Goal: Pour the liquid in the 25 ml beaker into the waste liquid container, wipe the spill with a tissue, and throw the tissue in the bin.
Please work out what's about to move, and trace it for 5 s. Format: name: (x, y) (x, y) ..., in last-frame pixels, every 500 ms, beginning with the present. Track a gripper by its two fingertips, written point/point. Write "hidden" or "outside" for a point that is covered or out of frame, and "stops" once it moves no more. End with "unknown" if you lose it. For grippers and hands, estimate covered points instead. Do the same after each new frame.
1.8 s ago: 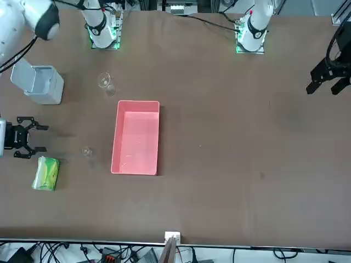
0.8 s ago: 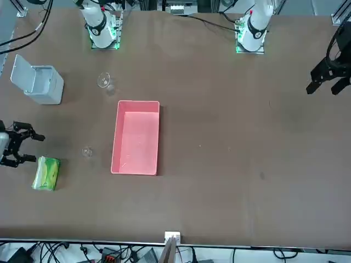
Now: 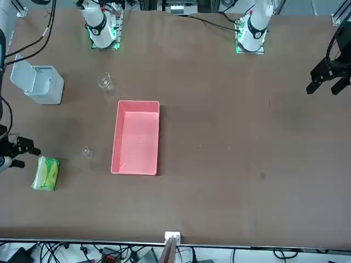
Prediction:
white tissue: (41, 172) (41, 172) (41, 172) (41, 172) (40, 172) (39, 172) (38, 172) (38, 171) (37, 168) (41, 166) (52, 168)
left gripper: (41, 153)/(25, 165) (42, 162)/(26, 170) (46, 168)/(30, 173) (45, 169)/(34, 173) (44, 170)/(39, 172) (43, 170)/(42, 172) (41, 171)/(40, 172) (39, 169)/(39, 171) (37, 165)/(36, 167) (41, 163)/(40, 165) (53, 163)/(53, 165)

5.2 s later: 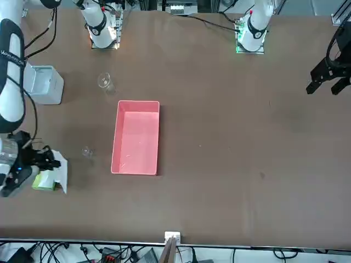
white tissue: (58, 170) (90, 165) (105, 162) (108, 156) (108, 150) (108, 144) (109, 143) (109, 143) (110, 144) (112, 145) (114, 147)
left gripper: (61, 163)/(60, 165) (91, 158)/(90, 161) (104, 156)/(103, 158) (108, 152)/(108, 154) (109, 147)/(108, 149) (109, 142)/(108, 144) (110, 140)/(109, 142) (111, 140)/(110, 142) (113, 142)/(112, 144) (115, 143)/(114, 145) (116, 144)/(115, 146)

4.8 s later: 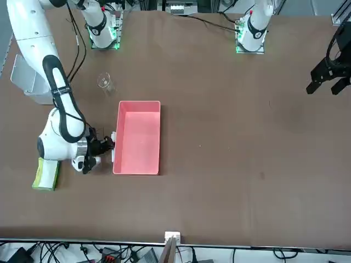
white tissue: (114, 147) (114, 147) (114, 148) (114, 148) (114, 148) (114, 148) (114, 148) (110, 151) (106, 153) (100, 155) (93, 157)
left gripper: (116, 144)/(115, 146) (116, 144)/(116, 147) (116, 145)/(116, 148) (116, 146)/(116, 148) (116, 146)/(116, 148) (116, 146)/(116, 148) (115, 147)/(115, 149) (112, 150)/(111, 152) (106, 153)/(106, 155) (99, 153)/(98, 155) (91, 153)/(91, 155)

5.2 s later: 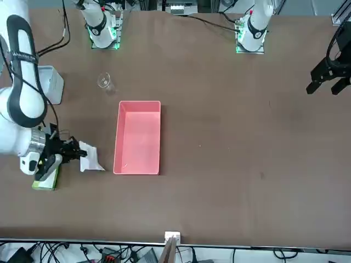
white tissue: (89, 158) (76, 145) (57, 128) (47, 109) (41, 96) (37, 90) (36, 86) (37, 82) (37, 75) (32, 71) (30, 69)
left gripper: (87, 153)/(87, 155) (73, 141)/(73, 143) (55, 123)/(55, 124) (44, 105)/(44, 106) (39, 92)/(38, 94) (35, 86)/(34, 88) (33, 81)/(33, 83) (33, 76)/(33, 77) (32, 70)/(31, 71) (28, 65)/(28, 66) (27, 63)/(27, 64)

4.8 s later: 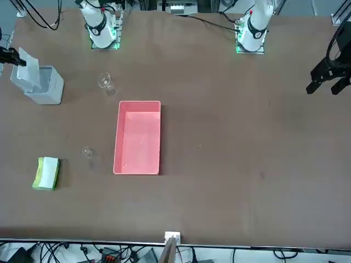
white tissue: (29, 70) (32, 68) (35, 72) (40, 81) (42, 83) hidden hidden hidden hidden hidden hidden
left gripper: (26, 62)/(26, 64) (29, 63)/(28, 65) (30, 64)/(27, 66) (30, 64)/(21, 67) (30, 67)/(16, 70) (30, 79)/(12, 83) (27, 100)/(9, 105) (31, 107)/(10, 112) (35, 93)/(13, 93) (35, 84)/(12, 81) (36, 84)/(12, 81)

